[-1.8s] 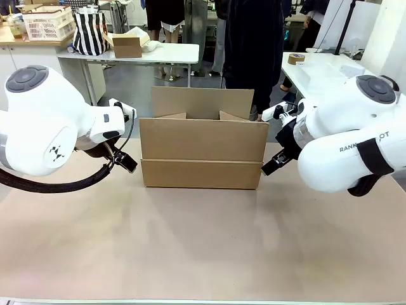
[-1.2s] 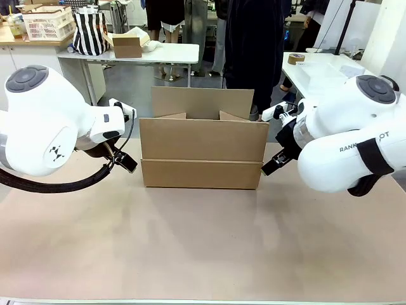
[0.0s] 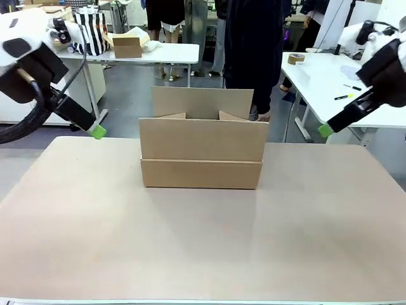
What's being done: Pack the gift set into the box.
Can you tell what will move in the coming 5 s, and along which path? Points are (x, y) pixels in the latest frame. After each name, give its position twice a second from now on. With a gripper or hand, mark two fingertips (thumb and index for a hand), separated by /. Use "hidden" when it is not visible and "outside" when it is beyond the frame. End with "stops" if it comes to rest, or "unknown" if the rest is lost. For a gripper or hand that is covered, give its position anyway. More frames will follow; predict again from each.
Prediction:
yellow and black highlighter: (344, 97) (344, 97) (344, 97) (344, 97) (344, 97) (343, 73) (324, 66) (313, 72) stops
pen with black cap: (353, 87) (353, 87) (353, 87) (353, 87) (353, 87) (353, 87) (353, 87) (353, 87) (353, 87) (353, 87) (359, 81)
hand on the left: (267, 118)/(259, 121) (266, 118)/(258, 121) (266, 118)/(256, 120) (300, 109)/(296, 110) (333, 101)/(335, 100) (342, 74)/(346, 75) (324, 66)/(322, 69) (323, 73)/(321, 76) (340, 75)/(341, 77) (357, 78)/(362, 79) (357, 81)/(353, 83)
robot's left gripper: (100, 133)/(79, 119) (56, 91)/(74, 93) (20, 52)/(54, 81) (13, 57)/(52, 83) (17, 59)/(53, 84) (138, 43)/(126, 65) (189, 85)/(161, 86) (193, 82)/(164, 83) (193, 93)/(164, 99) (213, 119)/(184, 116) (209, 126)/(182, 121)
robot's right gripper: (348, 116)/(322, 130) (342, 112)/(344, 95) (363, 96)/(388, 49) (365, 102)/(388, 58) stops

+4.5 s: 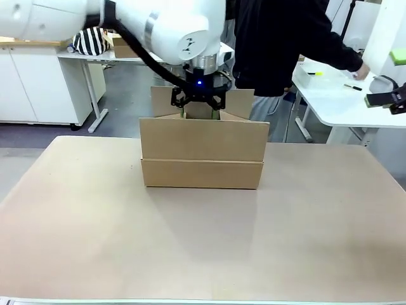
pen with black cap: (353, 87) (359, 81) (355, 50) (329, 60) hidden hidden hidden hidden hidden hidden hidden
small white rectangular case: (352, 72) hidden (352, 72) (352, 72) (352, 72) (352, 72) (352, 72) (352, 72) (351, 64) (340, 52) (325, 55)
hand on the left: (357, 78)/(362, 79) (357, 81)/(353, 83) (348, 48)/(351, 51) (331, 58)/(332, 62) (318, 72)/(314, 74) (318, 74)/(321, 76) (319, 74)/(322, 77) (319, 74)/(322, 77) (311, 74)/(314, 76) (331, 54)/(336, 59) (329, 50)/(330, 55)
hand on the right: outside outside (287, 88)/(285, 90) (286, 88)/(283, 90) (286, 88)/(283, 90) (286, 88)/(283, 90) (312, 71)/(315, 72) (338, 55)/(347, 55) (339, 58)/(346, 59) (326, 44)/(334, 43) outside
robot's left gripper: (213, 119)/(184, 116) (209, 126)/(182, 121) (205, 138)/(178, 132) (197, 150)/(170, 141) (188, 152)/(162, 141) (180, 151)/(154, 138) (174, 142)/(146, 129) (166, 129)/(137, 117) (158, 124)/(128, 118) (153, 121)/(123, 120) (136, 122)/(109, 130)

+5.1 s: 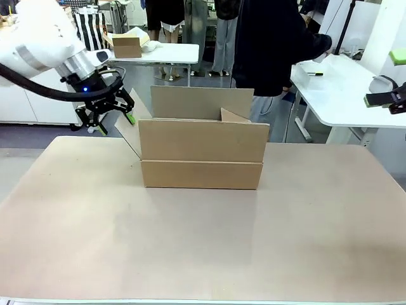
gray CAMPUS pencil pouch: (384, 89) (384, 89) (384, 89) (384, 89) (384, 89) (384, 90) (370, 92) (351, 92) hidden hidden hidden
small white rectangular case: (322, 56) hidden hidden hidden hidden (305, 74) (305, 74) hidden hidden hidden hidden
hand on the right: outside outside outside outside (351, 70)/(358, 65) (387, 85)/(398, 85) (367, 87)/(376, 90) (341, 87)/(349, 93) outside outside outside
robot's left gripper: (134, 123)/(107, 133) (138, 129)/(117, 142) stops
robot's right gripper: (366, 100)/(390, 57) (366, 100)/(390, 57) (263, 68)/(246, 50) (229, 67)/(203, 63) (243, 91)/(213, 87) (240, 109)/(209, 108) (232, 115)/(203, 115) (231, 125)/(203, 128) (239, 126)/(212, 131) (247, 127)/(221, 133) (252, 127)/(226, 134)

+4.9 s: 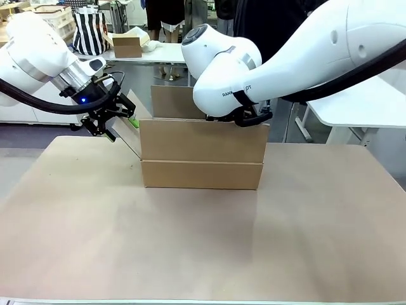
white perforated plastic basket: hidden (320, 76) (320, 76) hidden hidden hidden hidden hidden (293, 71) (273, 76) (251, 75)
gray CAMPUS pencil pouch: hidden hidden (325, 81) hidden hidden hidden hidden hidden (301, 70) (280, 77) (253, 76)
small white rectangular case: hidden hidden hidden hidden hidden hidden hidden hidden hidden (271, 69) (256, 67)
hand on the left: outside outside outside outside outside outside outside outside (285, 65)/(286, 71) (253, 69)/(252, 75) (219, 65)/(217, 71)
hand on the right: outside outside outside outside outside (309, 55)/(313, 57) (303, 57)/(309, 59) (296, 56)/(301, 59) (293, 55)/(299, 59) (289, 60)/(295, 65) (280, 62)/(285, 68)
robot's right gripper: (250, 129)/(224, 135) (265, 118)/(237, 124) (284, 118)/(255, 123) (290, 122)/(261, 122) (295, 136)/(269, 130) (297, 143)/(274, 133) stops

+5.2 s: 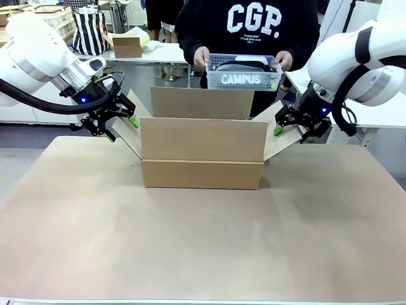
white perforated plastic basket: (244, 72) (216, 46) (204, 79) (203, 104) (204, 118) hidden hidden hidden hidden hidden hidden
gray CAMPUS pencil pouch: (242, 74) (214, 40) (202, 75) (202, 106) (203, 126) hidden hidden hidden hidden hidden hidden
yellow and black highlighter: (272, 85) (255, 58) (248, 94) hidden hidden hidden hidden hidden hidden hidden hidden
small white rectangular case: (251, 64) hidden hidden hidden (218, 109) hidden hidden hidden hidden hidden hidden
hand on the left: (208, 61)/(206, 67) (170, 27)/(166, 34) (157, 61)/(151, 65) (159, 90)/(153, 94) (162, 113)/(156, 118) (165, 123)/(159, 129) (167, 122)/(159, 127) (166, 116)/(158, 120) outside outside outside
hand on the right: (276, 62)/(281, 67) (258, 30)/(263, 36) (252, 64)/(259, 69) (248, 92)/(255, 97) (246, 114)/(253, 119) (242, 120)/(249, 130) (242, 119)/(249, 129) (248, 118)/(254, 123) (254, 116)/(258, 121) outside outside

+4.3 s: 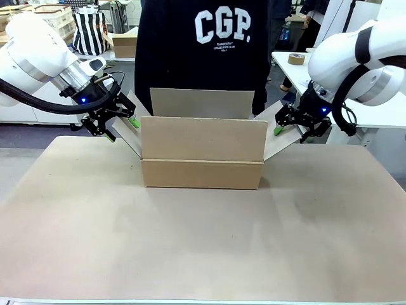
hand on the left: outside outside outside outside outside (200, 90)/(199, 98) (195, 84)/(196, 99) (173, 111)/(171, 124) (155, 126)/(156, 140) (154, 129)/(156, 143) (156, 134)/(146, 144)
hand on the right: outside outside outside outside outside (264, 79)/(275, 104) (234, 93)/(253, 97) (232, 94)/(245, 105) (230, 98)/(238, 116) (229, 101)/(236, 125) (229, 97)/(236, 126)
robot's left gripper: (138, 128)/(116, 140) (138, 128)/(116, 140) (138, 128)/(116, 140) (122, 93)/(102, 113) (14, 25)/(41, 73) (25, 29)/(49, 75) stops
robot's right gripper: (300, 143)/(275, 134) (300, 143)/(275, 134) (300, 143)/(275, 134) (319, 116)/(296, 98) (401, 102)/outside (397, 104)/(401, 55) stops

